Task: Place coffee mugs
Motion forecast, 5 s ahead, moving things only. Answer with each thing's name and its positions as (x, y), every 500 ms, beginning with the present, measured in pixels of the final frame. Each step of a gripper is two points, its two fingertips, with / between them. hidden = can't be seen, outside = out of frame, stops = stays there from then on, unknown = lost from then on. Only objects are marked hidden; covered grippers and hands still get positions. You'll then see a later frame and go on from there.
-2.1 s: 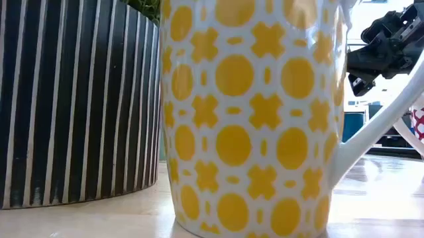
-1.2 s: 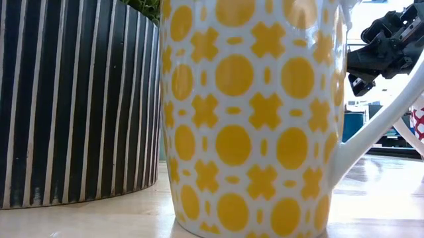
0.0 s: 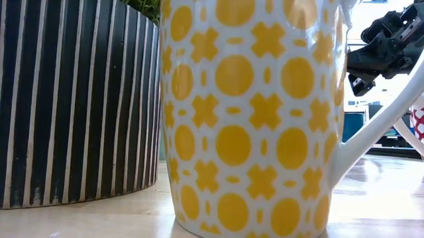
robot's left gripper: (109, 44)/(105, 39) (109, 44)/(105, 39) (109, 44)/(105, 39) (109, 44)/(105, 38) (108, 22)/(104, 14) (109, 18)/(105, 11) (109, 23)/(105, 17) (110, 14)/(107, 9) outside (123, 12)/(122, 8) (70, 15)/(64, 6)
robot's right gripper: (334, 63)/(333, 64) (334, 63)/(333, 64) (334, 63)/(333, 64) (334, 63)/(333, 64) (325, 65)/(324, 65) (324, 63)/(322, 69) (324, 60)/(322, 71) stops

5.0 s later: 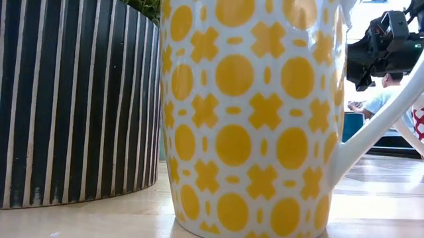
robot's left gripper: (70, 15)/(64, 6) (34, 43)/(24, 34) outside outside outside outside outside outside outside (8, 74)/(7, 74) (109, 35)/(108, 35)
robot's right gripper: (325, 58)/(322, 69) (326, 61)/(322, 72) (326, 61)/(322, 72) (327, 60)/(323, 72) (329, 60)/(324, 72) (329, 60)/(324, 72) (329, 60)/(324, 72) (329, 62)/(323, 74) (328, 64)/(323, 76) (328, 68)/(323, 79) (328, 69)/(323, 80)

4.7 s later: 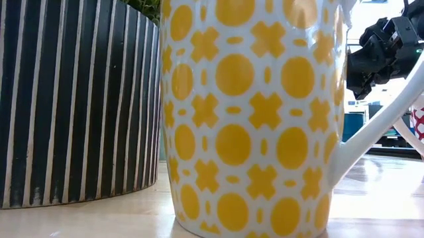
robot's left gripper: (49, 48)/(49, 48) (136, 35)/(136, 35) (148, 70)/(148, 70) (153, 83)/(153, 83) (142, 95)/(142, 95) (140, 96)/(140, 96) (142, 96)/(142, 96) (145, 99)/(145, 99) (146, 103)/(146, 103) (145, 103)/(146, 103) (145, 93)/(146, 93)

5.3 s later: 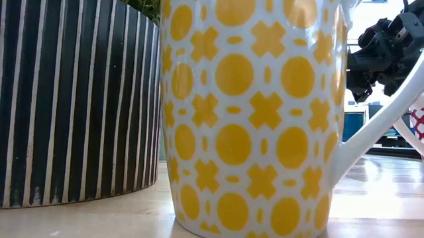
robot's left gripper: (143, 85)/(143, 84) (146, 58)/(147, 56) (88, 16)/(87, 11) (38, 63)/(36, 57) (29, 93)/(27, 89) (42, 97)/(41, 93) (58, 98)/(56, 95) (56, 92)/(52, 88) (82, 45)/(79, 40) outside outside
robot's right gripper: (332, 68)/(325, 80) (332, 68)/(325, 80) (332, 69)/(325, 80) (332, 69)/(325, 80) (327, 67)/(322, 76) (322, 71)/(320, 79) (321, 40)/(323, 46) (358, 61)/(369, 60) (348, 77)/(357, 78) (337, 108)/(344, 108) (332, 107)/(341, 109)

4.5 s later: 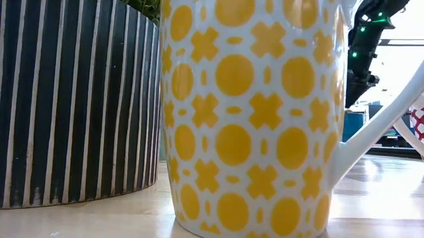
robot's left gripper: outside outside outside outside outside outside outside outside outside (104, 2)/outside (103, 6)/(98, 1)
robot's right gripper: (337, 108)/(344, 108) (332, 107)/(341, 109) (334, 113)/(345, 112) (353, 114)/(366, 111) (347, 113)/(360, 111) (347, 127)/(361, 126) (342, 134)/(355, 134) (335, 131)/(336, 131) (323, 116)/(323, 116) (288, 54)/(288, 54) (244, 35)/(244, 35)

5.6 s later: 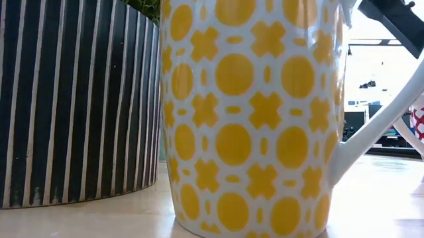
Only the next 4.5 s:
robot's right gripper: (222, 70)/(222, 70) (216, 96)/(216, 96) (219, 102)/(219, 102) (215, 101)/(215, 101) (212, 105)/(212, 105) (212, 110)/(212, 110) (212, 111)/(212, 111) (213, 111)/(214, 112) (211, 110)/(214, 111) (215, 82)/(218, 84)

